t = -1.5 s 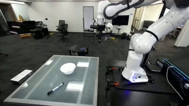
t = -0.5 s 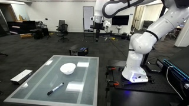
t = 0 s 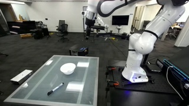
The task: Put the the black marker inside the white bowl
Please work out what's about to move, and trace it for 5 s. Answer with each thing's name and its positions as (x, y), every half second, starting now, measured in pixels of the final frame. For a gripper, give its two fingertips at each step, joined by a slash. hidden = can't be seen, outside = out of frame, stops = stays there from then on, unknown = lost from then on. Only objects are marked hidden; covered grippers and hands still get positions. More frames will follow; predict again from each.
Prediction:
gripper: (86, 35)/(86, 39) (74, 36)/(74, 42) (63, 42)/(64, 48) (56, 50)/(60, 58) (57, 62)/(62, 69) (60, 70)/(66, 76) (60, 70)/(66, 76) (56, 73)/(63, 80) (53, 79)/(60, 85) (52, 78)/(59, 84) (51, 81)/(59, 86)

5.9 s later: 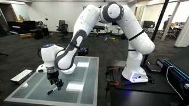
black marker: (56, 89) (56, 89) (56, 89) (54, 83) (57, 73) (66, 67) (70, 66) (74, 65) (74, 65) (72, 66) (72, 67)
gripper: (52, 84)/(59, 89) (54, 87)/(59, 90) (55, 89)/(57, 90) (53, 83)/(54, 84) (56, 72)/(57, 74) (65, 67)/(66, 68) (72, 66)/(72, 67) (73, 65)/(73, 66) (74, 65)/(74, 66) (71, 64)/(71, 66) (69, 62)/(68, 67)

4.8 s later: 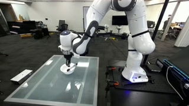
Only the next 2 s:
gripper: (69, 64)/(69, 66) (68, 60)/(67, 67) (67, 56)/(65, 63) (68, 53)/(66, 60) (69, 52)/(67, 59)

